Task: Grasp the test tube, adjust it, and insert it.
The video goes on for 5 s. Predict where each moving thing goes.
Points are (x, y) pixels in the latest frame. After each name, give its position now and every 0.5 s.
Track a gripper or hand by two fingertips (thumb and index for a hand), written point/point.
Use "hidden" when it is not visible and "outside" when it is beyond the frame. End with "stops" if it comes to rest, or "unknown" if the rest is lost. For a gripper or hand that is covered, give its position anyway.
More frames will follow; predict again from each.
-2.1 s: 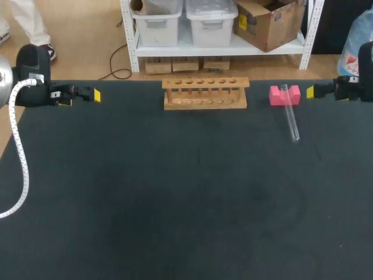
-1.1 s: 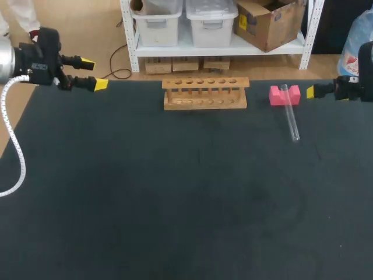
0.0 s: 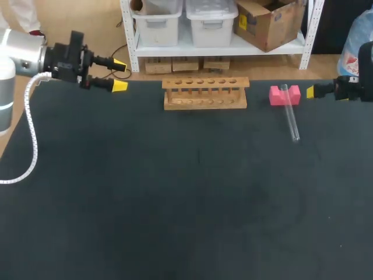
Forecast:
robot's right gripper: (309, 95)/(336, 96) (309, 95)/(336, 96) (309, 95)/(336, 96) (312, 94)/(339, 95) (308, 89)/(337, 85) (293, 95)/(324, 90) (291, 93)/(325, 87) (278, 101)/(312, 98) (276, 110)/(310, 108) (280, 112)/(313, 109) (280, 115)/(311, 111)

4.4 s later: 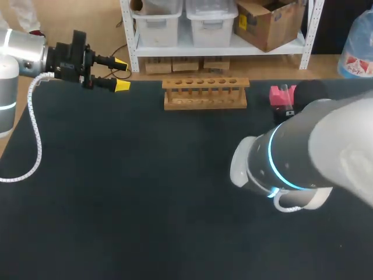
clear glass test tube: (290, 113) (290, 113) (290, 113) (290, 113) (290, 113) (291, 112) (293, 108) (287, 97) (263, 89) (240, 83) (227, 86)
robot's right gripper: (281, 112)/(314, 109) (281, 114)/(312, 111) (279, 115)/(310, 111) (284, 115)/(302, 112) (283, 117)/(295, 115) (286, 117)/(293, 116) (289, 114)/(296, 114) (284, 106)/(291, 106) (258, 97)/(265, 97) (235, 90)/(242, 91) (221, 92)/(228, 92)

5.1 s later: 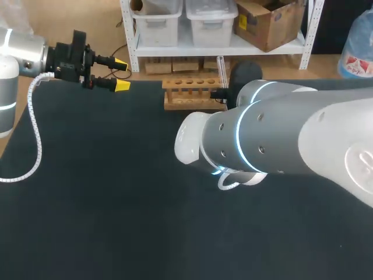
clear glass test tube: (224, 87) (222, 88) (222, 90) (222, 89) (222, 86) (222, 86) (221, 87) (221, 88) (221, 89) (226, 73) (231, 58)
robot's right gripper: (220, 92)/(227, 92) (218, 93)/(224, 94) (216, 96)/(223, 96) (216, 94)/(223, 95) (216, 92)/(223, 93) (217, 92)/(223, 92) (216, 94)/(223, 94) (216, 95)/(223, 95) (216, 97)/(223, 97) (215, 87)/(221, 88) (225, 67)/(232, 67)

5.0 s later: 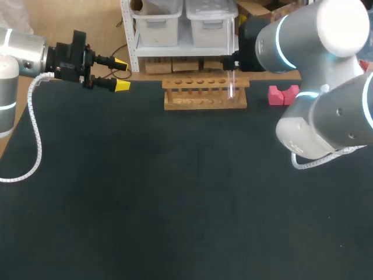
clear glass test tube: (231, 58) (233, 49) (234, 44) (228, 46) (228, 46) (228, 47) (227, 47) (228, 48) (230, 55) (234, 58) (235, 58)
hand on the left: outside outside outside outside outside outside (45, 6)/(46, 15) (17, 3)/(18, 11) (6, 4)/(8, 11) (23, 14)/(26, 22) (134, 9)/(143, 16)
hand on the right: outside outside outside outside outside outside outside outside outside (87, 5)/(93, 6) (110, 21)/(117, 21)
robot's right gripper: (225, 67)/(232, 67) (227, 57)/(234, 56) (227, 49)/(235, 48) (223, 47)/(231, 47) (222, 47)/(229, 46) (223, 48)/(230, 48) (221, 49)/(229, 48) (220, 50)/(228, 49) (227, 62)/(235, 60) (229, 66)/(238, 65) (230, 66)/(238, 65)

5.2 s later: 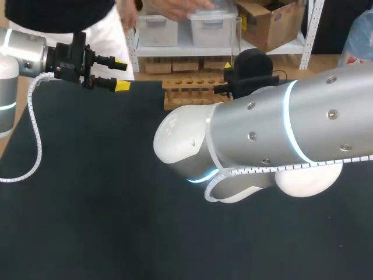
clear glass test tube: (235, 58) (234, 57) (234, 58) (233, 58) (228, 66) (224, 74) (221, 79) (221, 84) stops
hand on the left: (201, 2)/(213, 7) (218, 10)/(240, 26) (171, 12)/(184, 25) (124, 14)/(128, 24) outside outside outside outside outside outside outside
hand on the right: (125, 32)/(132, 30) (165, 40)/(168, 43) (150, 38)/(155, 41) (135, 37)/(142, 38) outside outside outside outside outside outside outside
robot's right gripper: (230, 66)/(238, 65) (229, 66)/(238, 65) (229, 66)/(238, 65) (229, 66)/(238, 65) (228, 64)/(236, 62) (218, 76)/(226, 75) (217, 88)/(225, 88) (216, 95)/(223, 95) stops

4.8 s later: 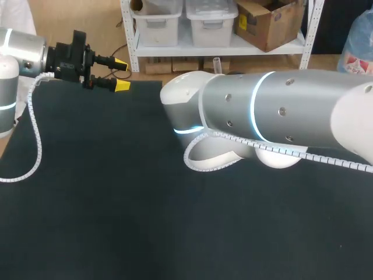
clear glass test tube: (221, 86) (222, 85) (222, 87) (223, 81) (226, 81) (227, 83) (227, 86) (225, 86) (223, 85) (228, 73) (230, 62)
hand on the left: outside outside outside (15, 1)/(13, 5) (7, 0)/(5, 5) (3, 1)/(3, 7) (2, 1)/(3, 9) outside outside outside outside
robot's right gripper: (217, 95)/(224, 95) (218, 96)/(224, 96) (217, 99)/(224, 99) (218, 90)/(225, 90) (222, 91)/(229, 91) (223, 92)/(229, 92) (222, 94)/(229, 94) (222, 97)/(229, 97) (219, 93)/(226, 93) (224, 79)/(231, 79) (227, 68)/(234, 68)

